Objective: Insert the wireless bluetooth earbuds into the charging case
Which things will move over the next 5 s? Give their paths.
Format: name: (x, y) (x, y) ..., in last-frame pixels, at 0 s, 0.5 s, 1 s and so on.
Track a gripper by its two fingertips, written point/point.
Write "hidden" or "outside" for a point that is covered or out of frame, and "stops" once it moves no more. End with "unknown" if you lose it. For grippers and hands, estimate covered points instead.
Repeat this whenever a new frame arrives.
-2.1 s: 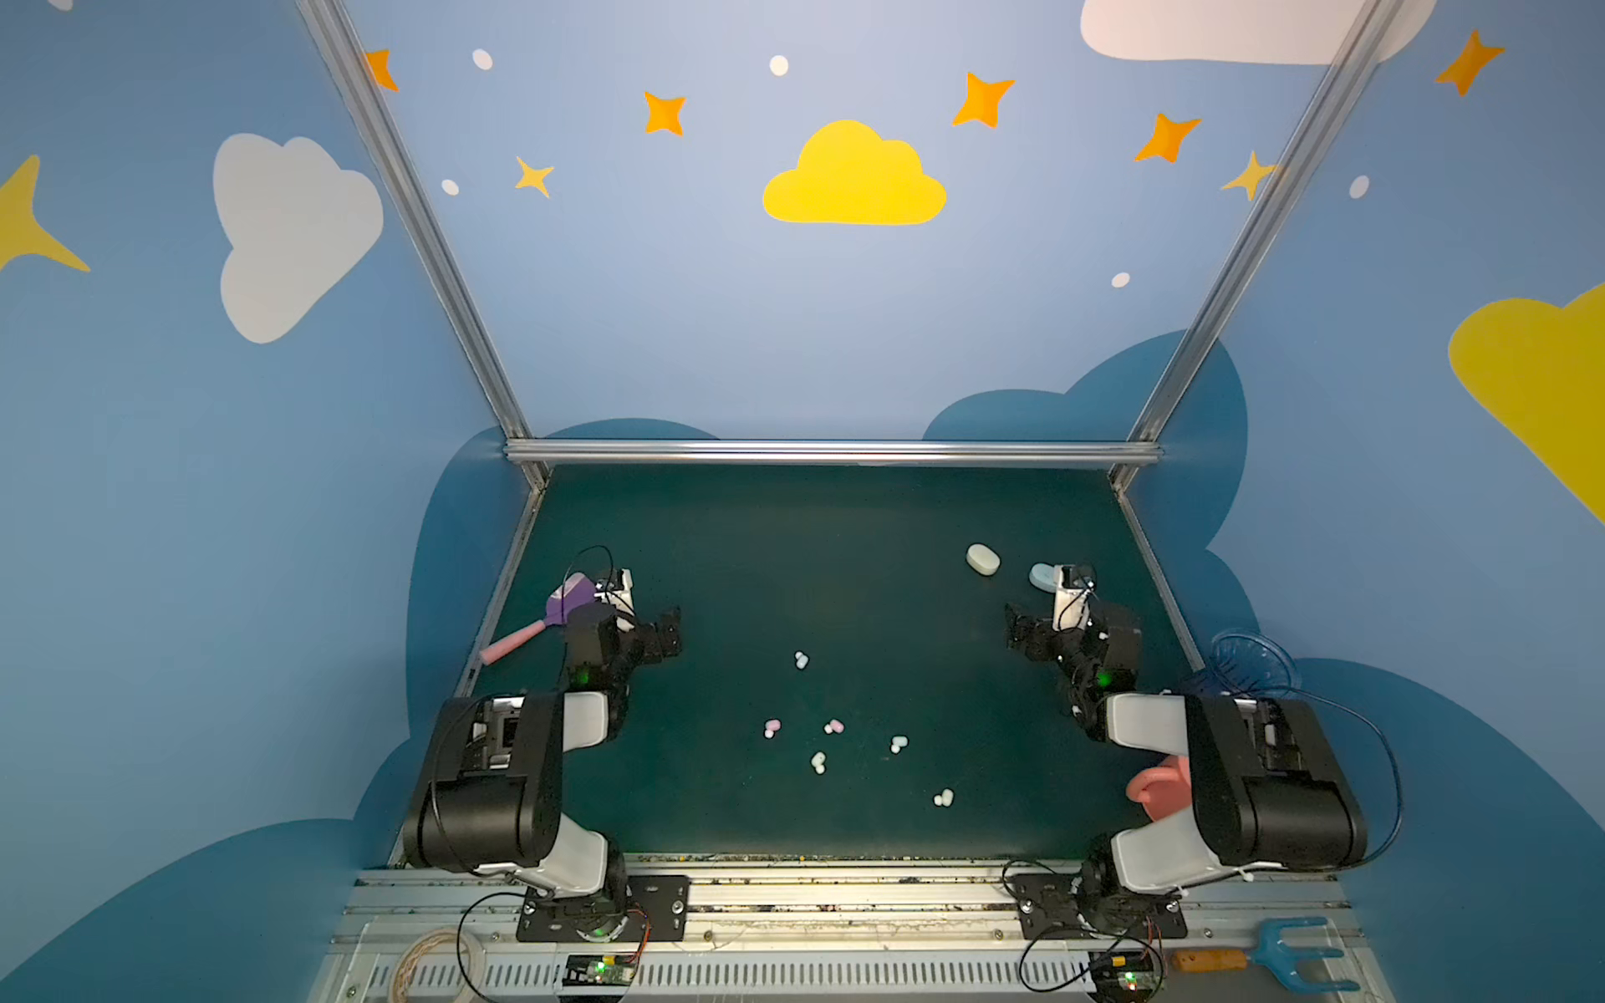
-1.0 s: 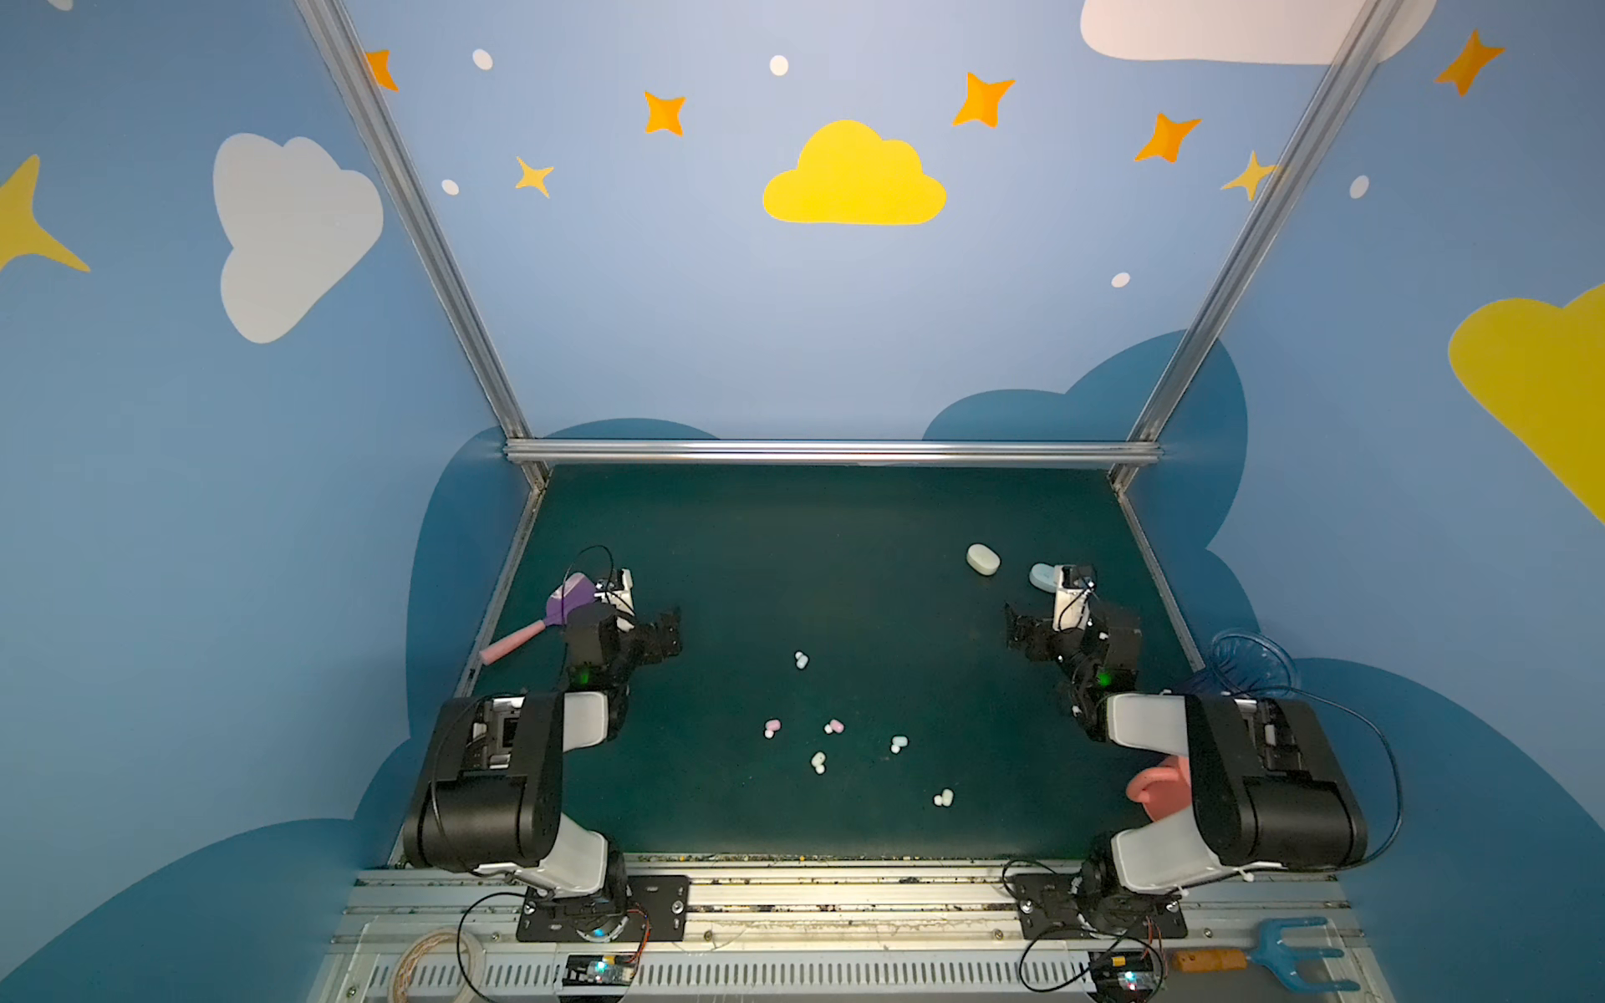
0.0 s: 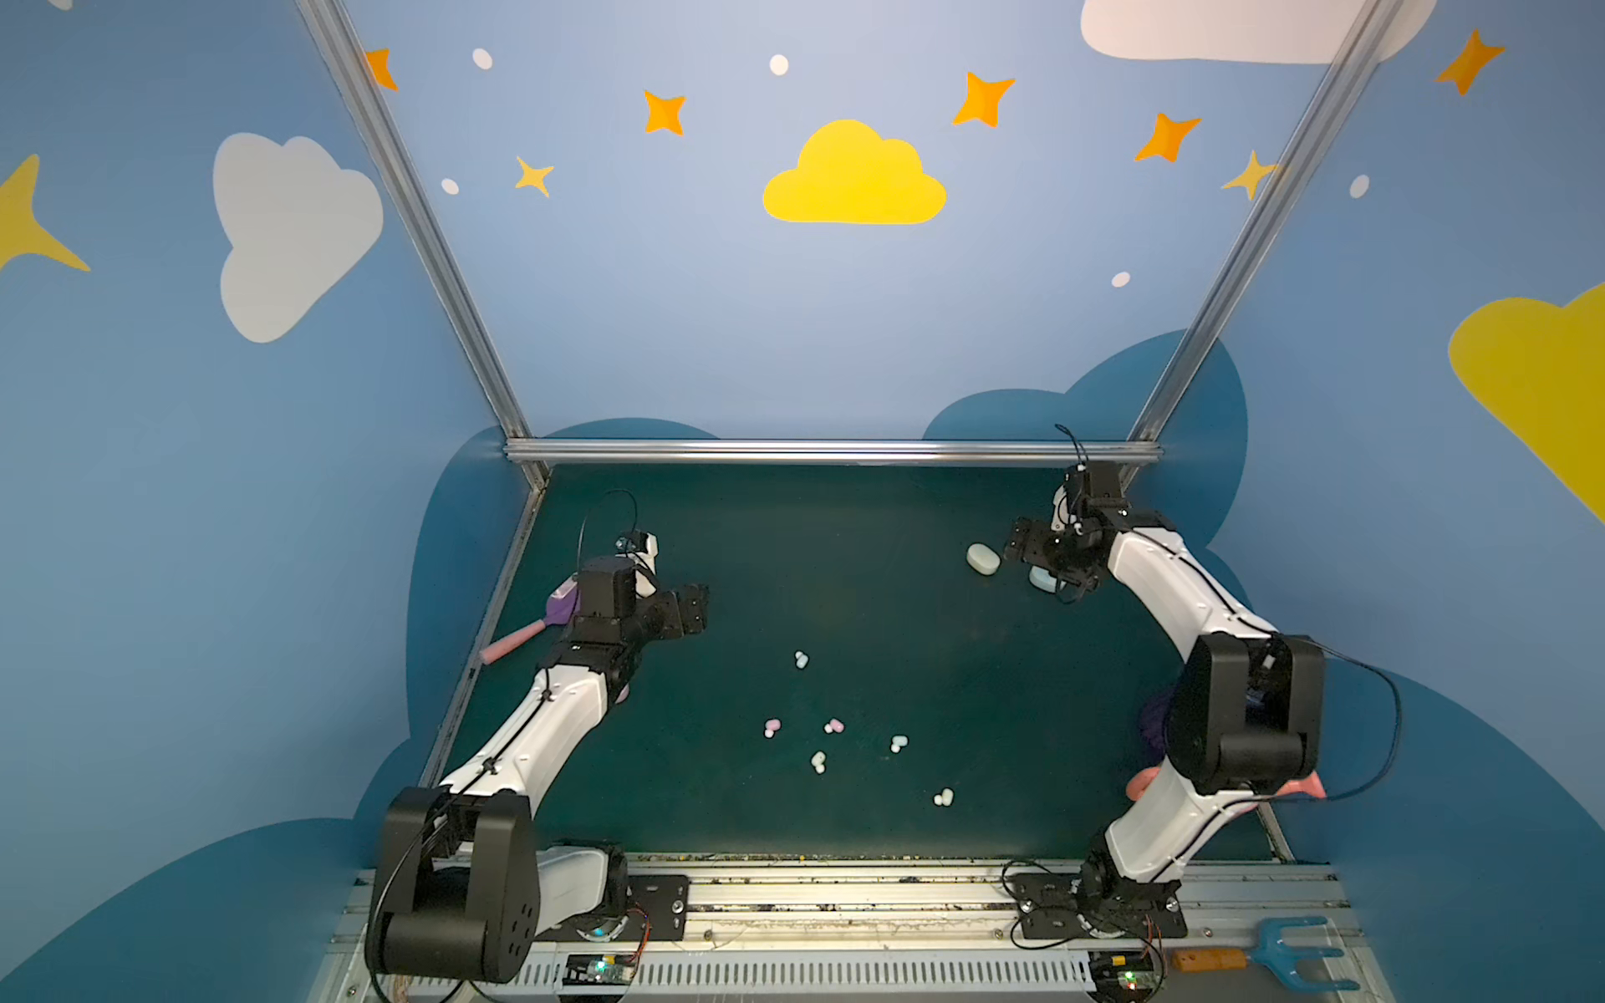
light blue charging case: (1046, 577) (1046, 577) (1046, 577) (1046, 577) (1042, 582) (1038, 587) (970, 613) (928, 637) (902, 668) (892, 677) (890, 678)
left gripper: (707, 592)/(707, 622) (718, 590)/(716, 622) (729, 588)/(724, 622) (740, 587)/(732, 622) (751, 594)/(740, 628) (762, 602)/(747, 634) (846, 655)/(820, 683) (898, 700)/(858, 728) (898, 708)/(858, 733) (901, 709)/(858, 732) (902, 705)/(860, 719)
right gripper: (1016, 557)/(1013, 527) (1029, 567)/(1018, 538) (1042, 577)/(1023, 550) (1056, 587)/(1028, 562) (1052, 591)/(1026, 565) (1048, 594)/(1023, 569) (973, 618)/(953, 598) (929, 642)/(911, 622) (905, 670)/(888, 653) (897, 680)/(880, 662) (895, 680)/(878, 662)

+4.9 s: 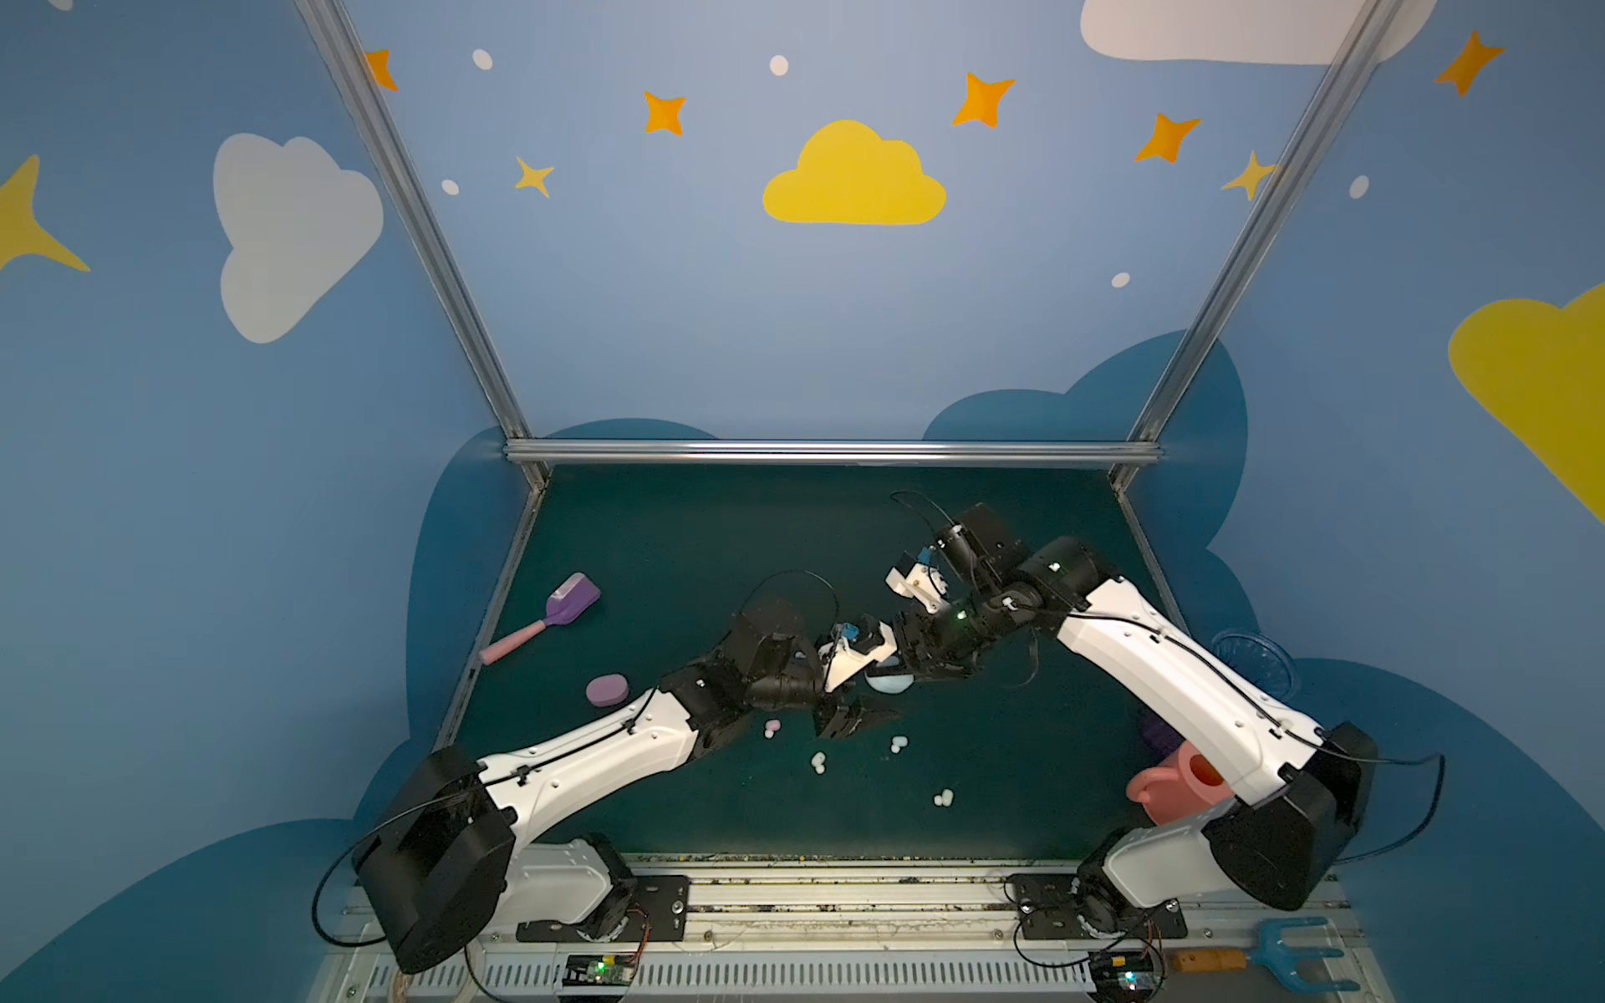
light blue charging case: (890, 677) (888, 680) (888, 680) (888, 675) (881, 695) (888, 722) (893, 729) (893, 736) (885, 740) (866, 729) (841, 711)
left gripper: (903, 707)/(858, 722) (900, 695)/(868, 707) (900, 690)/(873, 700) (903, 687)/(875, 687) (899, 714)/(871, 708) (904, 744)/(876, 734) (908, 754)/(880, 741) (908, 763)/(878, 748) (898, 777)/(868, 760) (881, 763)/(851, 749) (858, 742)/(828, 731)
right gripper: (895, 680)/(878, 662) (893, 682)/(878, 664) (893, 682)/(878, 662) (905, 677)/(893, 649) (939, 727)/(930, 704) (923, 749)/(916, 731) (914, 749)/(906, 734) (919, 743)/(912, 730) (928, 727)/(920, 713) (928, 719)/(920, 704) (912, 733)/(902, 712)

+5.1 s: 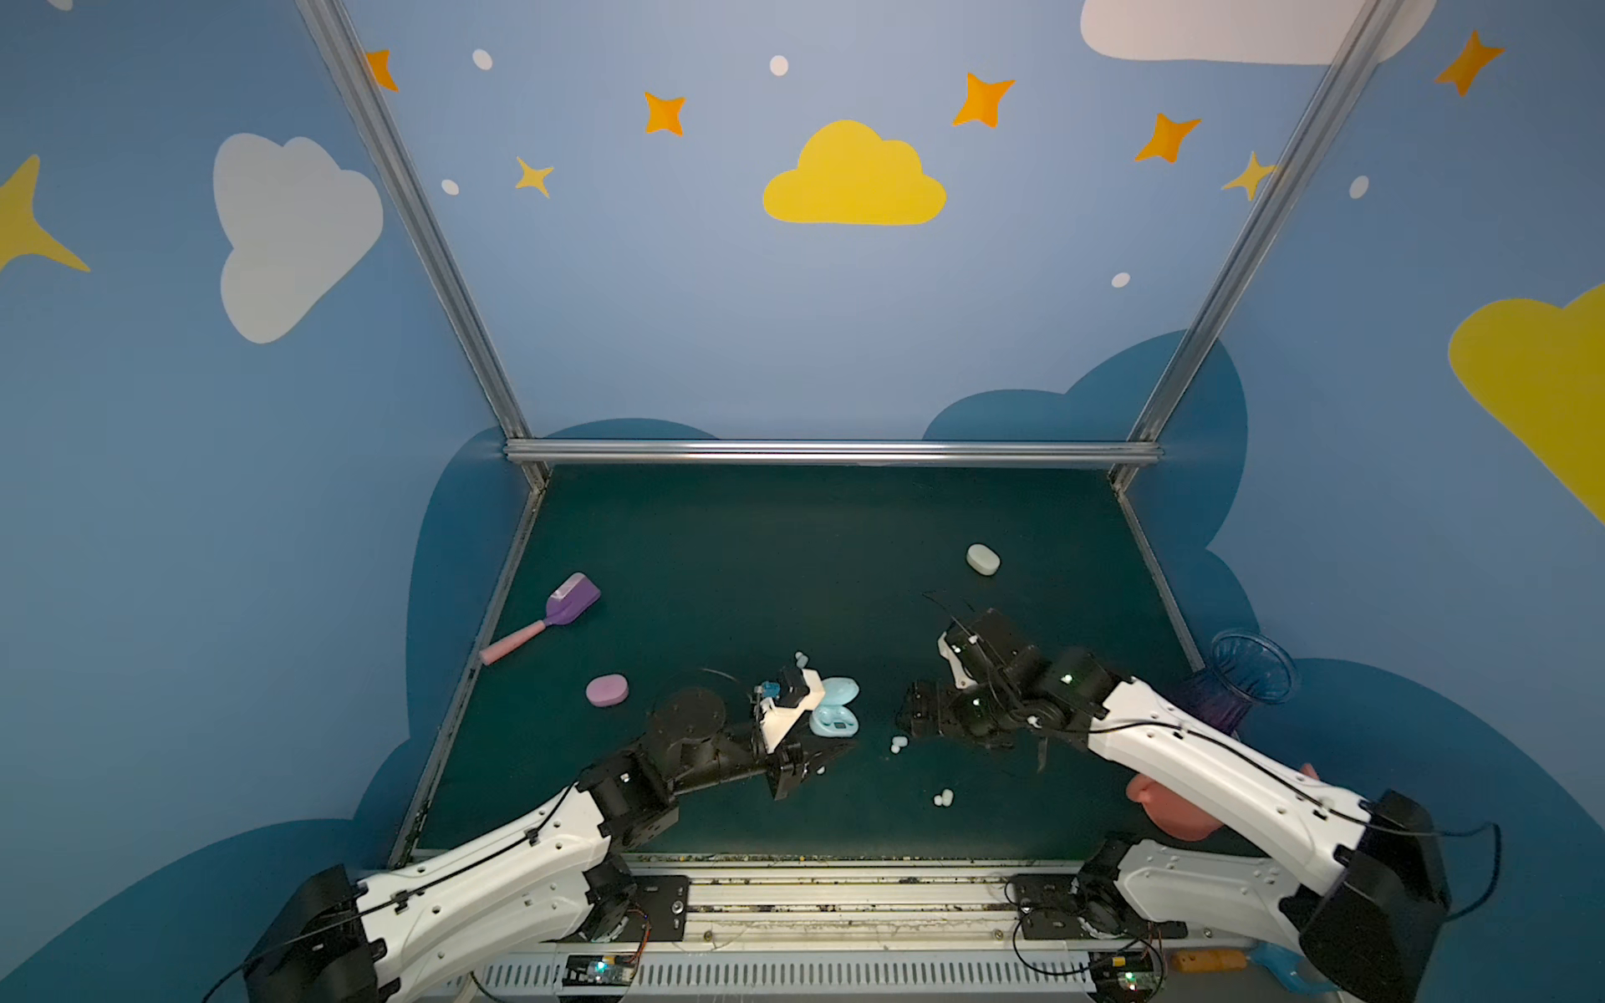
light blue charging case: (835, 707) (812, 707) (809, 703) (806, 701) (804, 698) (803, 698) (805, 700) (835, 691) (873, 675) (901, 664) (920, 662)
light blue earbud: (898, 745) (898, 745) (896, 743) (894, 742) (893, 742) (894, 743) (898, 745) (916, 709) (937, 667) stops
left gripper: (853, 737)/(823, 727) (835, 737)/(805, 727) (831, 733)/(801, 723) (829, 731)/(798, 721) (828, 728)/(798, 718) (828, 728)/(798, 718) (828, 730)/(798, 720) (855, 724)/(825, 713) (891, 709)/(861, 695) (917, 700)/(887, 684) (933, 700)/(903, 682)
right gripper: (908, 737)/(898, 715) (903, 747)/(885, 725) (903, 751)/(877, 730) (901, 748)/(878, 733) (899, 746)/(883, 736) (899, 745)/(887, 738) (903, 745)/(890, 740) (920, 711)/(910, 704) (939, 673)/(936, 662) stops

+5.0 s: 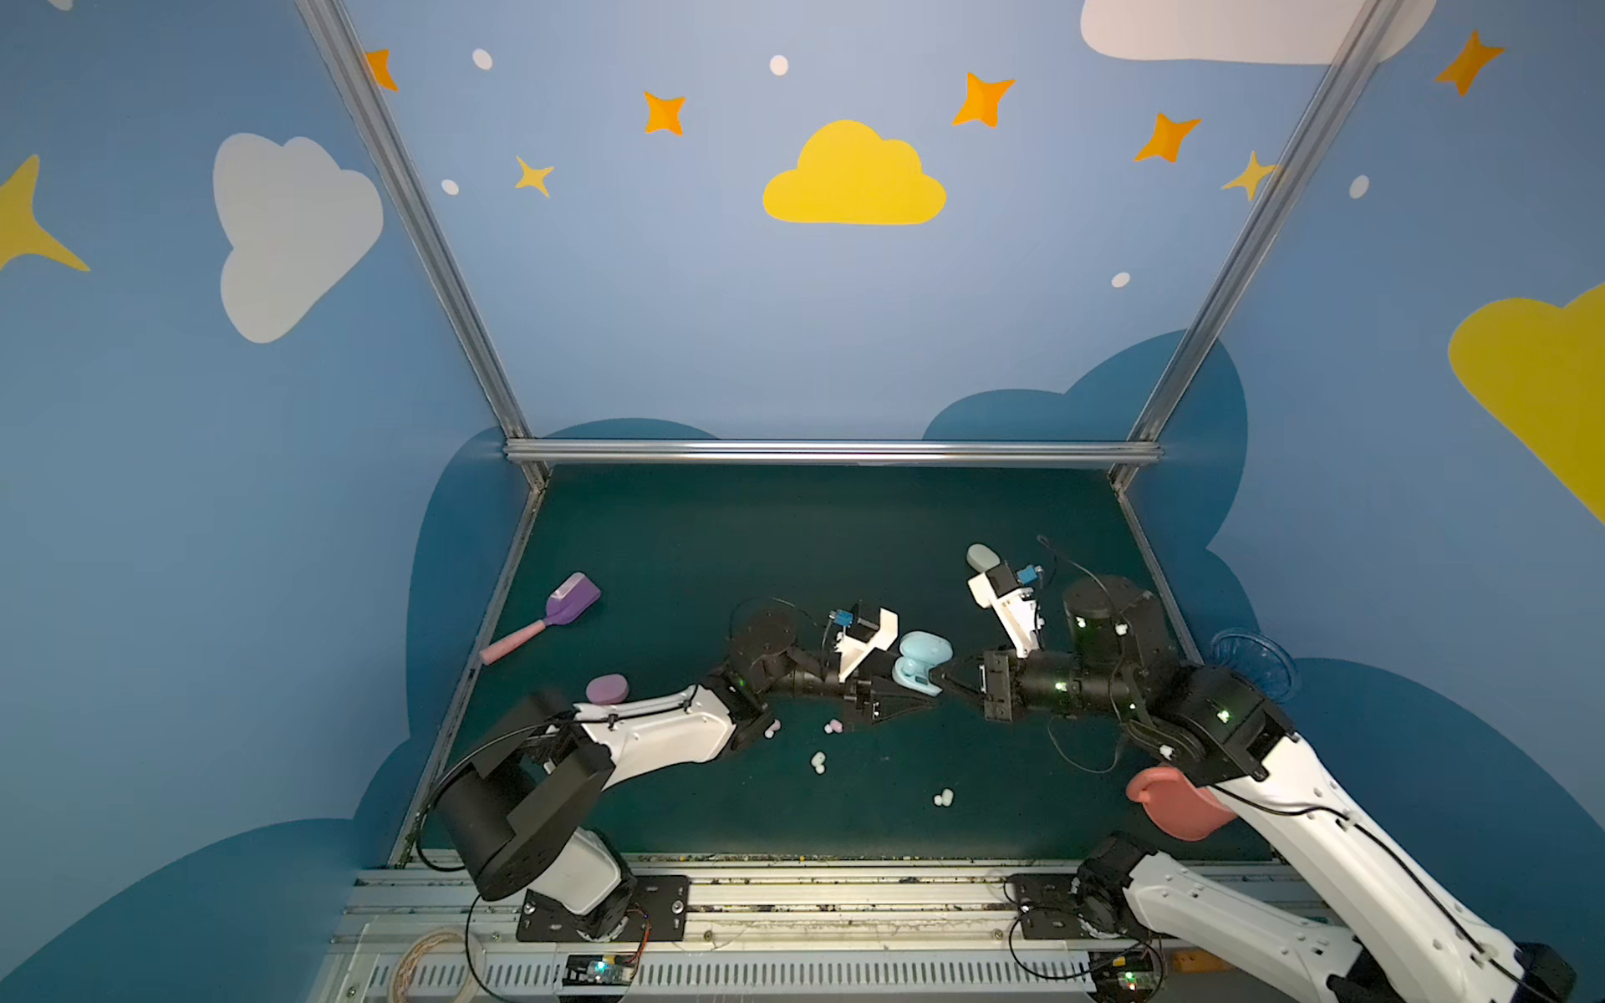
light blue charging case: (920, 662) (923, 667) (922, 666) (912, 659) (864, 629) (796, 588) (747, 563) (733, 561) stops
light blue earbud: (933, 677) (927, 680) (925, 683) (917, 679) (872, 646) (807, 604) (760, 578) (748, 576) stops
left gripper: (933, 700)/(903, 682) (935, 707)/(905, 687) (935, 707)/(905, 687) (925, 698)/(895, 680) (883, 664)/(853, 652) (820, 622)/(790, 613) (775, 595)/(745, 588) (763, 591)/(733, 586) stops
right gripper: (933, 682)/(933, 672) (927, 682)/(927, 672) (925, 682)/(925, 671) (925, 681)/(925, 666) (914, 683)/(912, 670) (868, 678)/(859, 662) (827, 673)/(811, 656) stops

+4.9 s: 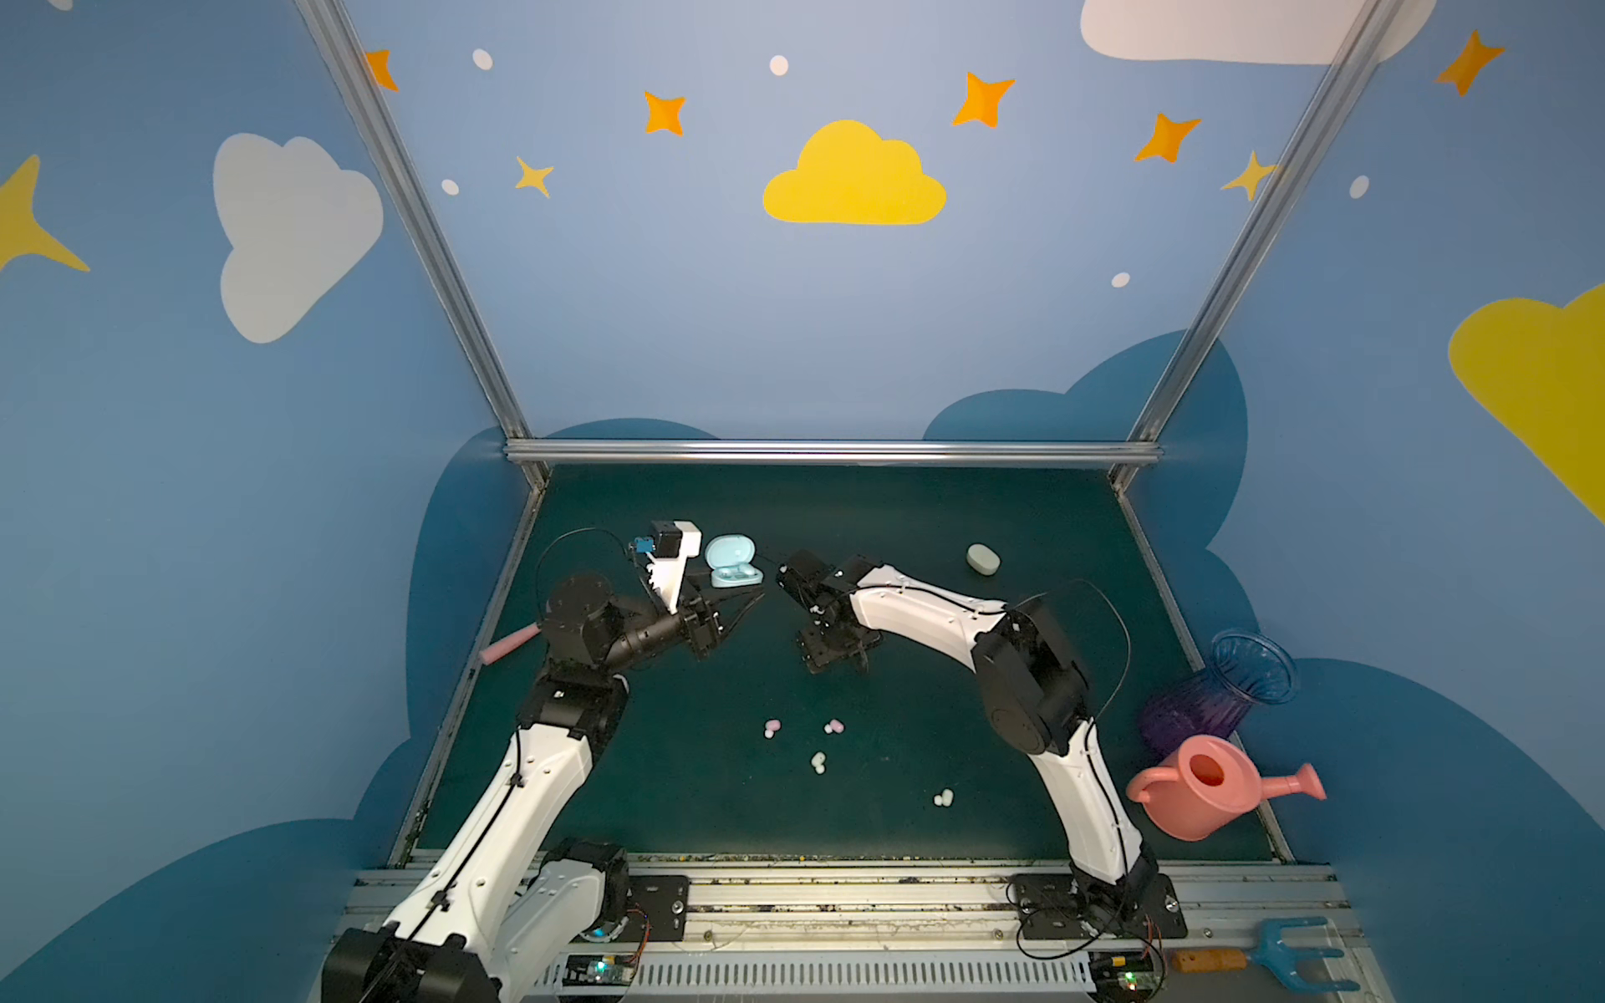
light blue charging case: (732, 559) (732, 559) (732, 559) (732, 559) (732, 559) (734, 561) (750, 569) (798, 595) (840, 612) (882, 624) (895, 625)
light blue earbud: (747, 574) (747, 574) (747, 574) (747, 574) (747, 574) (749, 576) (763, 586) (808, 613) (850, 629) (892, 642) (903, 644)
light blue earbud: hidden (810, 659) (810, 659) (810, 659) (810, 659) (813, 659) hidden hidden (925, 612) (905, 618) (890, 621)
left gripper: (762, 592)/(732, 584) (762, 592)/(732, 584) (762, 592)/(732, 584) (762, 592)/(732, 584) (762, 592)/(732, 584) (764, 593)/(734, 586) (778, 603)/(748, 596) (821, 630)/(791, 621) (861, 647)/(831, 637) (900, 659)/(870, 647) (912, 660)/(882, 647)
right gripper: (818, 670)/(802, 659) (818, 657)/(797, 645) (818, 656)/(791, 645) (820, 661)/(794, 653) (818, 662)/(801, 656) (819, 662)/(806, 657) (832, 656)/(820, 649) (872, 639)/(863, 629) (917, 620)/(913, 610) (905, 623)/(905, 613) (890, 626)/(889, 616)

